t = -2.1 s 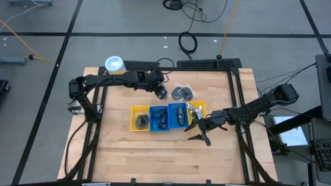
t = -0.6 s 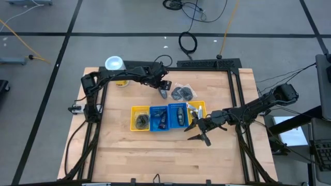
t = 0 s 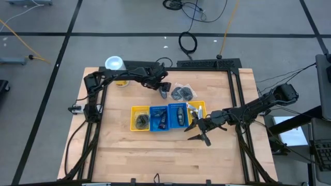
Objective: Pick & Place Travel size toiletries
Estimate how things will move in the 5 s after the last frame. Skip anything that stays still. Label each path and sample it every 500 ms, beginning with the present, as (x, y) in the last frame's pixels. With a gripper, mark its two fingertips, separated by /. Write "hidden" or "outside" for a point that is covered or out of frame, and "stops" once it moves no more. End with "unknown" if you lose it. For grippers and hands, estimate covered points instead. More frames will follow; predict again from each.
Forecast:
small grey toiletry bottle: (163, 92) (162, 93) (160, 93) (164, 93) (171, 92) (178, 92) (180, 93) (180, 94) (180, 95) stops
robot's left gripper: (157, 88)/(166, 90) (156, 88)/(165, 90) (158, 90)/(163, 91) (158, 88)/(163, 90) (168, 81)/(173, 84) (179, 86)/(184, 91) (181, 88)/(185, 94) (182, 90)/(186, 96) stops
robot's right gripper: (188, 139)/(185, 132) (188, 139)/(185, 132) (188, 139)/(185, 132) (187, 137)/(184, 130) (182, 121)/(182, 114) (180, 110)/(182, 104) (180, 103)/(182, 97) (177, 101)/(179, 95) (177, 101)/(178, 97) stops

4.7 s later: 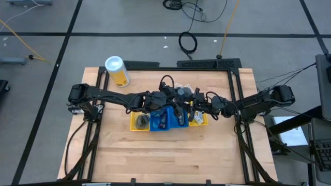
small grey toiletry bottle: (180, 96) (177, 97) (177, 107) (178, 112) (178, 114) (178, 116) (178, 118) stops
robot's left gripper: (182, 90)/(187, 98) (177, 87)/(182, 95) (172, 87)/(177, 95) stops
robot's right gripper: (177, 101)/(178, 98) (177, 102)/(178, 98) (178, 111)/(179, 108) (180, 118)/(181, 114) (180, 119)/(181, 115) (179, 118)/(180, 112) (183, 99)/(186, 95) (187, 89)/(190, 86) (188, 86)/(191, 84) (188, 87)/(191, 85) (185, 87)/(187, 85)

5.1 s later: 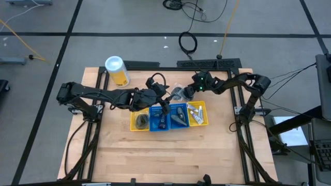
dark round item in clear wrapper: (185, 94) (184, 95) (183, 93) (182, 92) (182, 96) (182, 101) (182, 102) (181, 102) (174, 104) (159, 111) (145, 118)
robot's left gripper: (170, 86)/(175, 94) (170, 86)/(175, 94) (170, 86)/(175, 94) (170, 86)/(175, 94) (172, 88)/(177, 96) (176, 93)/(179, 101) (179, 96)/(182, 103) (180, 100)/(180, 101) (175, 102)/(175, 102) (160, 106)/(160, 106) (143, 109)/(143, 109)
robot's right gripper: (185, 88)/(188, 86) (186, 87)/(186, 87) (184, 85)/(184, 85) (183, 85)/(183, 85) (186, 91)/(186, 91) (186, 95)/(186, 95) (186, 95)/(186, 95) (186, 95)/(186, 95) (186, 97)/(186, 96) stops

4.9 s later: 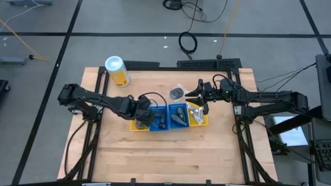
robot's left gripper: (146, 108)/(146, 108) (137, 110)/(137, 110) (135, 112)/(135, 112) (134, 112)/(135, 113) (133, 111)/(136, 113) (132, 111)/(139, 115) (142, 106)/(148, 111) (150, 105)/(155, 110) stops
robot's right gripper: (186, 99)/(185, 95) (186, 99)/(185, 95) (186, 99)/(185, 96) (186, 99)/(185, 96) (186, 99)/(185, 96) (186, 99)/(185, 96) (185, 95)/(186, 93) (184, 90)/(185, 88) (182, 90)/(183, 89) (182, 89)/(184, 88) (183, 91)/(186, 88)

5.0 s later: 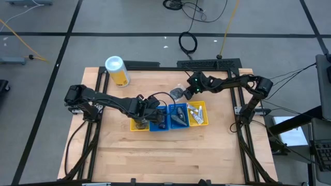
dark round item in clear wrapper: (176, 93) (175, 93) (174, 95) (176, 90) (178, 92) (183, 106) (187, 113) (189, 117) (189, 119) (189, 120) (182, 119)
robot's left gripper: (152, 104)/(157, 110) (152, 104)/(157, 110) (152, 105)/(157, 110) (152, 105)/(157, 110) (159, 104)/(163, 110) (167, 104)/(170, 111) (177, 103)/(178, 111) (187, 105)/(186, 113) (193, 117)/(189, 123) (191, 122)/(189, 125) (190, 125)/(190, 125)
robot's right gripper: (183, 91)/(186, 88) (182, 94)/(185, 91) (184, 94)/(184, 94) (182, 88)/(182, 88) (183, 89)/(183, 89) (185, 100)/(185, 100) (191, 110)/(191, 110) (195, 116)/(195, 116) (195, 117)/(195, 117) (195, 116)/(195, 116) (194, 114)/(194, 114)

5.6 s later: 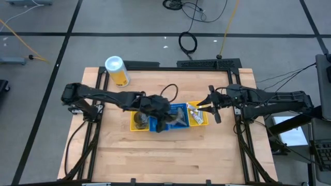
dark round item in clear wrapper: (174, 117) (153, 114) (143, 119) stops
robot's left gripper: (173, 119)/(173, 119) (154, 114)/(155, 114) (144, 112)/(144, 113) (138, 115)/(138, 115) (135, 118)/(135, 118) (132, 115)/(135, 116) (132, 114)/(135, 116) (133, 111)/(136, 112) (139, 107)/(141, 108) (138, 103)/(140, 105) (141, 101)/(143, 103)

